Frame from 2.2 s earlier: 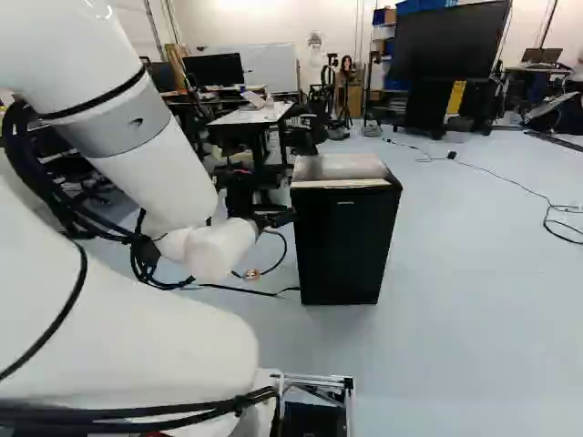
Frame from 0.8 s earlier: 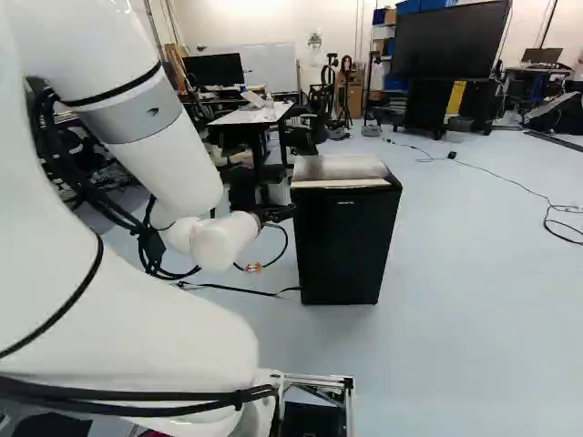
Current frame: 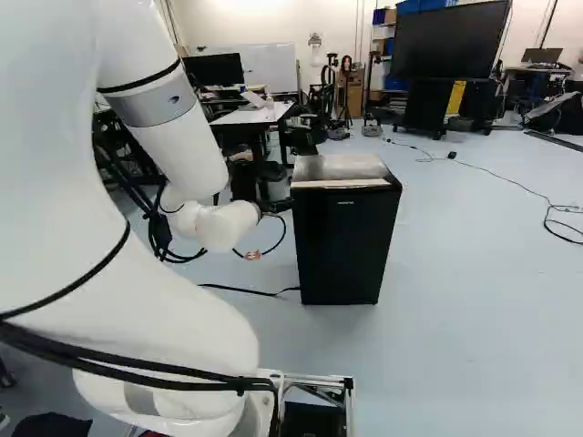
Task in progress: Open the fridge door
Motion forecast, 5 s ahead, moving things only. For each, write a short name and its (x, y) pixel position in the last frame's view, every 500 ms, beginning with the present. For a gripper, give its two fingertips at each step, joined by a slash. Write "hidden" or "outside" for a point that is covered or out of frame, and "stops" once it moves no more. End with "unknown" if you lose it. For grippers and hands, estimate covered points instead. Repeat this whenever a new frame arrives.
robot's right gripper: (251, 199)/(289, 199) (251, 195)/(288, 198) (251, 193)/(287, 198) (251, 191)/(285, 199) (253, 188)/(285, 198) (254, 186)/(283, 200) (255, 187)/(282, 203) (258, 192)/(281, 211) (264, 199)/(284, 219) (273, 201)/(289, 223) (275, 199)/(290, 221)

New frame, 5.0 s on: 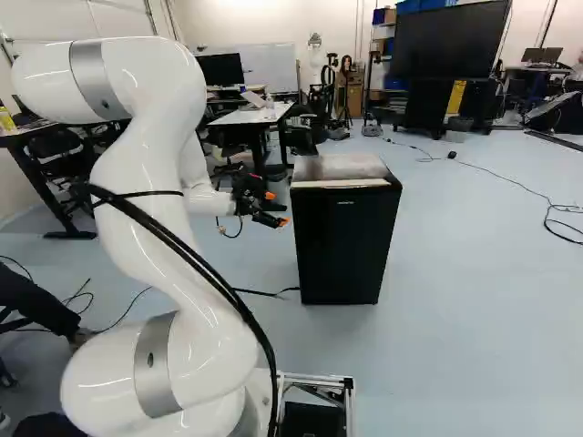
black mini fridge door: (343, 243) (343, 243) (343, 243) (343, 243) (343, 244) (344, 246) (345, 249) (345, 254) (346, 258) stops
robot's right gripper: (275, 199)/(290, 221) (278, 197)/(292, 220) (283, 198)/(296, 221) (288, 198)/(300, 222) (293, 199)/(305, 223) (295, 204)/(307, 229) (294, 212)/(306, 238) (294, 223)/(306, 251) (298, 235)/(310, 266) (294, 240)/(307, 271) (286, 232)/(299, 261)

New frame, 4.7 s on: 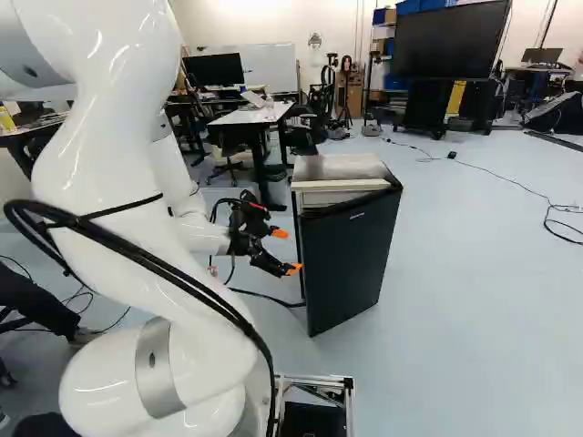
black mini fridge door: (347, 259) (347, 259) (346, 258) (346, 257) (349, 260) (354, 265) (360, 271) (371, 277) (382, 280) (392, 282) (396, 282)
robot's right gripper: (288, 238)/(302, 269) (286, 228)/(299, 257) (291, 221)/(303, 250) (299, 218)/(308, 248) (314, 219)/(319, 251) (332, 226)/(331, 260) (351, 235)/(341, 271) (369, 247)/(349, 282) (386, 260)/(355, 292) (400, 261)/(364, 288) (400, 248)/(366, 274)

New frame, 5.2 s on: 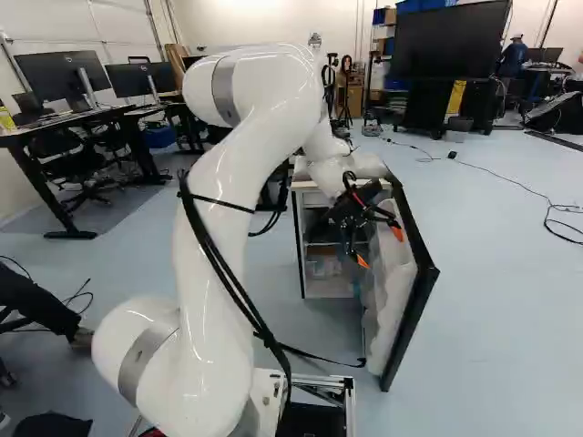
black mini fridge door: (398, 282) (414, 282) (428, 280) stops
robot's right gripper: (401, 244)/(368, 270) (414, 238)/(380, 262) (426, 236)/(391, 259) (416, 233)/(385, 260) (406, 221)/(385, 253) (401, 213)/(389, 249) (399, 206)/(398, 243) (390, 202)/(400, 237) (376, 202)/(393, 234) (358, 208)/(382, 236) (355, 209)/(380, 237)

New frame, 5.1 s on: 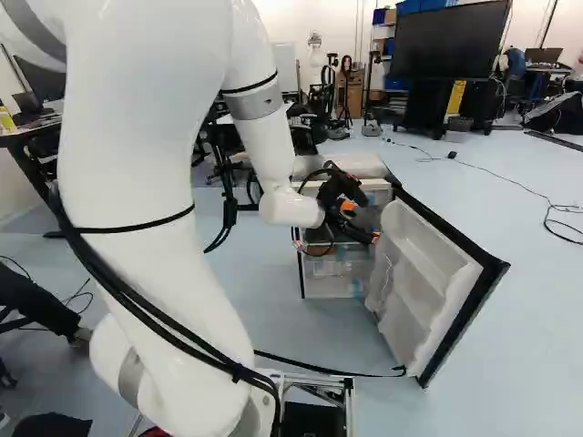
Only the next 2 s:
robot's right gripper: (354, 209)/(379, 236) (343, 205)/(370, 229) (322, 201)/(354, 220) (293, 200)/(328, 211) (269, 203)/(307, 209)

